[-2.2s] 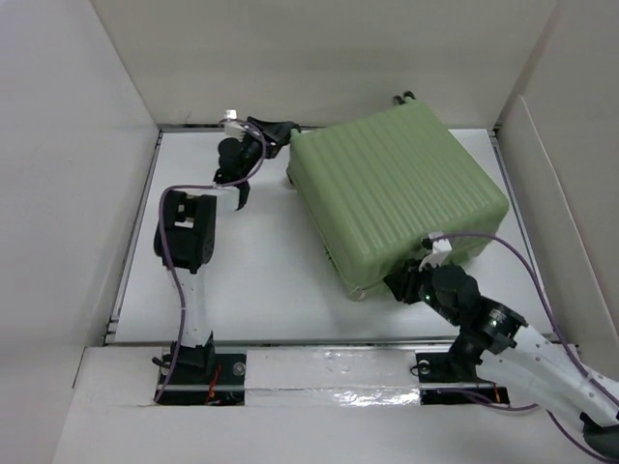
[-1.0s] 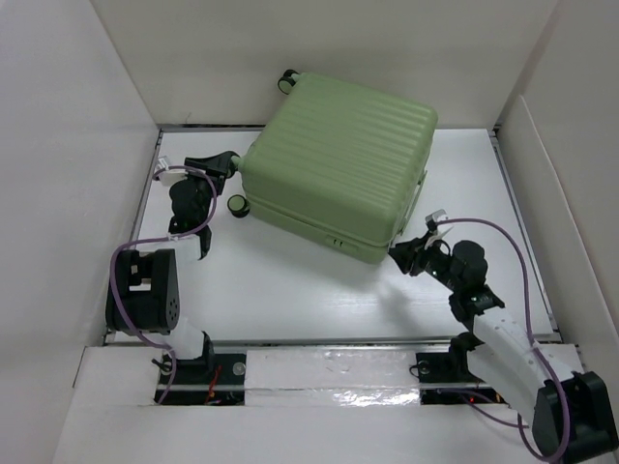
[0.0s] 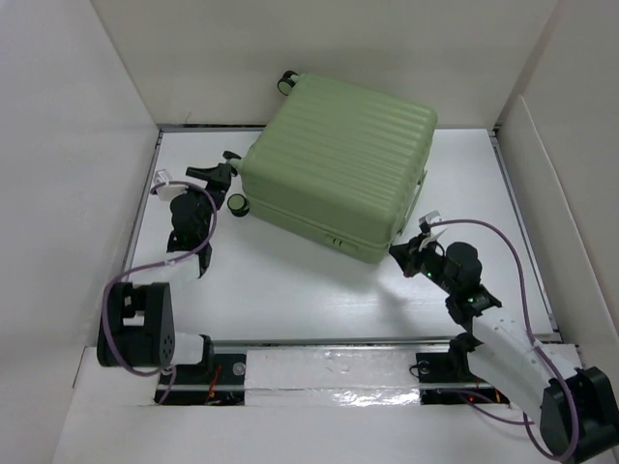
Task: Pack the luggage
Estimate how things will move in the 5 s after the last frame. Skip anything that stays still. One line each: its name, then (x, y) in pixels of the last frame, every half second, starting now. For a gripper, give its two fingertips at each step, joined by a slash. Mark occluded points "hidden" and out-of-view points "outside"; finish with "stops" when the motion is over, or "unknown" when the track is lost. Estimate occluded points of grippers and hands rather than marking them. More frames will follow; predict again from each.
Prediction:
green hard-shell suitcase: (335, 166) (336, 168) (337, 168) (338, 163) (339, 162) (339, 162) (340, 164) (361, 173) (407, 184) stops
robot's left gripper: (217, 183)/(227, 164) (305, 241)/(309, 240) (344, 251)/(349, 251) (340, 248)/(353, 250) (220, 176)/(239, 155) (226, 165)/(242, 141) (237, 152)/(243, 137) (264, 177)/(274, 167) (325, 210)/(336, 208) (300, 191)/(325, 184) (288, 131)/(310, 122)
robot's right gripper: (388, 247)/(388, 247) (391, 251)/(391, 251) (385, 256)/(385, 256) (361, 251)/(361, 251) (356, 252)/(356, 252) (353, 254)/(353, 254) (354, 256)/(354, 256) (376, 251)/(376, 251) (335, 262)/(335, 262) (340, 266)/(340, 266) (341, 267)/(341, 267)

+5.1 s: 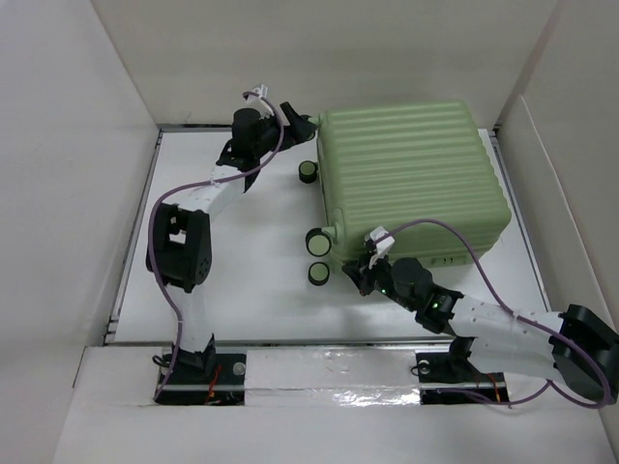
green hard-shell suitcase: (410, 186) (411, 186) (411, 186) (409, 188) (406, 189) (416, 175) (425, 171) stops
robot's left gripper: (292, 132)/(313, 125) (296, 133)/(316, 127) (302, 134)/(318, 127) (304, 133)/(318, 126) (274, 143)/(286, 138) (299, 208)/(303, 209) (296, 164)/(317, 161) (300, 134)/(325, 130) (309, 140)/(330, 138) (305, 141)/(323, 140) (287, 190)/(289, 189)
robot's right gripper: (341, 267)/(341, 267) (342, 268)/(342, 268) (343, 269)/(343, 269) (343, 269)/(343, 269) (356, 273)/(356, 273) (381, 248)/(381, 248) (408, 260)/(408, 260) (409, 262)/(409, 262) (407, 262)/(407, 262) (406, 261)/(406, 261) (394, 251)/(394, 251)

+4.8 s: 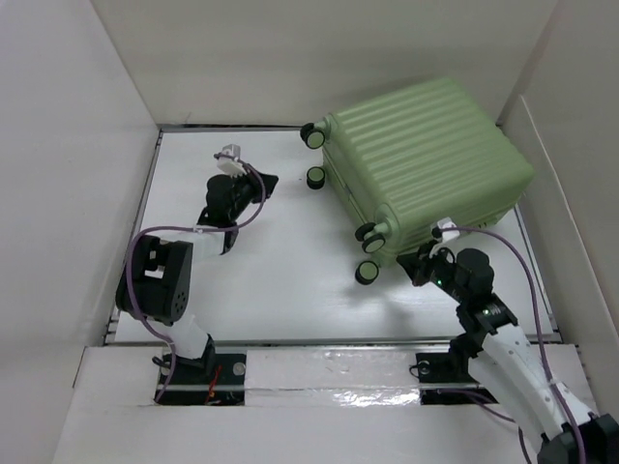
green hard-shell suitcase: (423, 170) (423, 170) (426, 174) (425, 174) (421, 172) (359, 159) (355, 158) (355, 158) (354, 157) (353, 155) (358, 161)
robot's left gripper: (276, 176)/(278, 176) (296, 167)/(318, 169) (304, 121)/(330, 134) (316, 134)/(328, 145) (309, 138)/(322, 146) (256, 164)/(272, 163) (237, 164)/(263, 155) (344, 230)/(365, 240) (356, 237)/(377, 250) (369, 231)/(387, 243) (407, 233)/(422, 242)
robot's right gripper: (397, 257)/(397, 257) (400, 255)/(400, 255) (409, 260)/(409, 260) (408, 260)/(408, 260) (406, 252)/(417, 249) (389, 231)/(399, 227) (397, 227)/(405, 224) (394, 249)/(403, 246) (392, 242)/(400, 239) (390, 237)/(390, 237) (397, 249)/(397, 249)

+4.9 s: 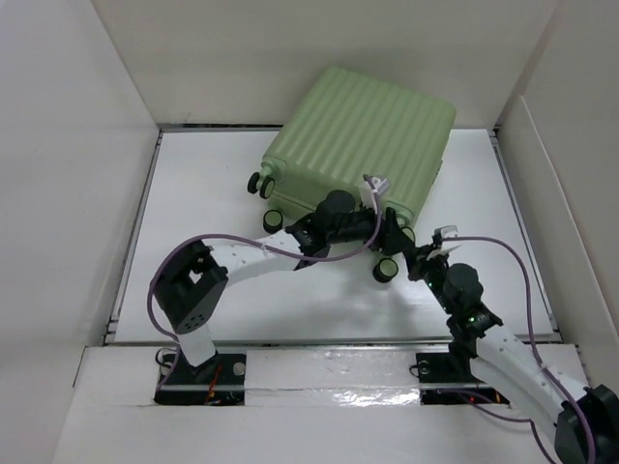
green hard-shell suitcase: (358, 160) (359, 161) (360, 161) (361, 161) (361, 161) (365, 164) (399, 173) (428, 181) (410, 185) (418, 187) (423, 188)
robot's left gripper: (400, 234)/(415, 243) (413, 231)/(434, 240) (365, 200)/(387, 207) (259, 173)/(292, 165) (241, 184)/(278, 183) (264, 177)/(281, 181) (301, 189)/(317, 192) (356, 221)/(371, 223) (334, 231)/(351, 234) (343, 243)/(361, 250) (361, 243)/(377, 249)
robot's right gripper: (400, 247)/(400, 247) (389, 243)/(389, 243) (378, 247)/(378, 247) (376, 252)/(376, 252) (374, 254)/(374, 254) (385, 253)/(385, 253) (385, 248)/(385, 248) (337, 239)/(337, 239) (319, 251)/(319, 251) (320, 272)/(333, 262) (356, 280)/(368, 270)

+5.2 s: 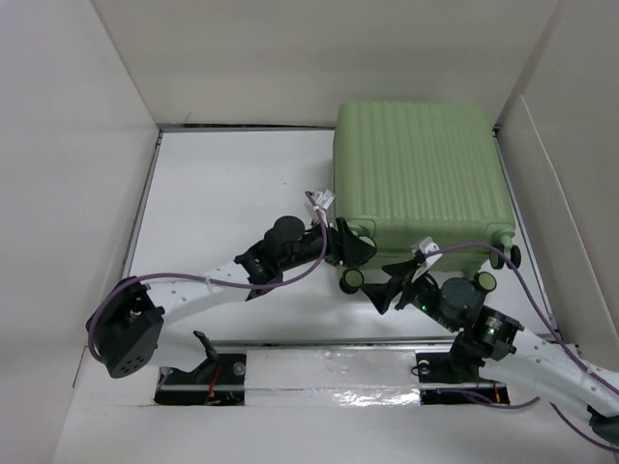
robot's left gripper: (361, 244)/(376, 249) (367, 247)/(380, 251) (369, 248)/(381, 252) (367, 245)/(378, 249) (347, 235)/(369, 244) (329, 265)/(338, 268) (339, 256)/(352, 261) (347, 258)/(349, 258) (337, 257)/(340, 258) (316, 227)/(319, 228) (316, 236)/(324, 239)
robot's right gripper: (360, 285)/(380, 268) (347, 269)/(371, 249) (353, 256)/(374, 243) (350, 251)/(369, 240) (352, 251)/(370, 240) (352, 252)/(370, 240) (352, 252)/(370, 240) (352, 252)/(370, 241) (356, 254)/(374, 243) stops

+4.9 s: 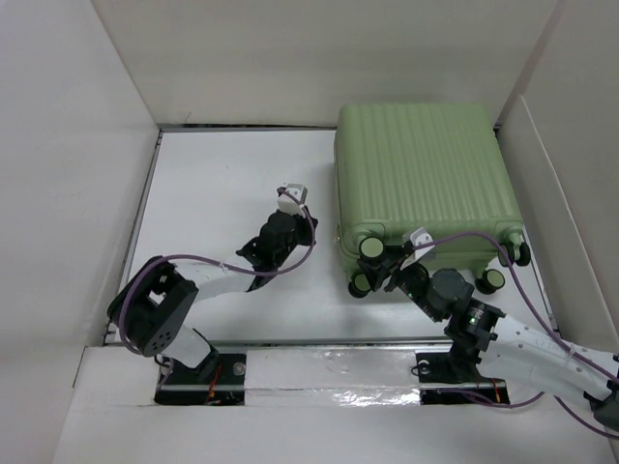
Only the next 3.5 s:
robot's left gripper: (316, 219)/(318, 220) (324, 246)/(339, 255) (325, 234)/(340, 245) (325, 231)/(339, 243) (334, 233)/(338, 236) (325, 214)/(327, 215) (291, 205)/(313, 208) (248, 209)/(271, 213)
robot's right gripper: (359, 257)/(377, 245) (359, 256)/(376, 245) (359, 256)/(376, 245) (359, 256)/(376, 245) (359, 256)/(377, 245) (359, 257)/(377, 245) (351, 256)/(380, 237) (395, 215)/(431, 196)

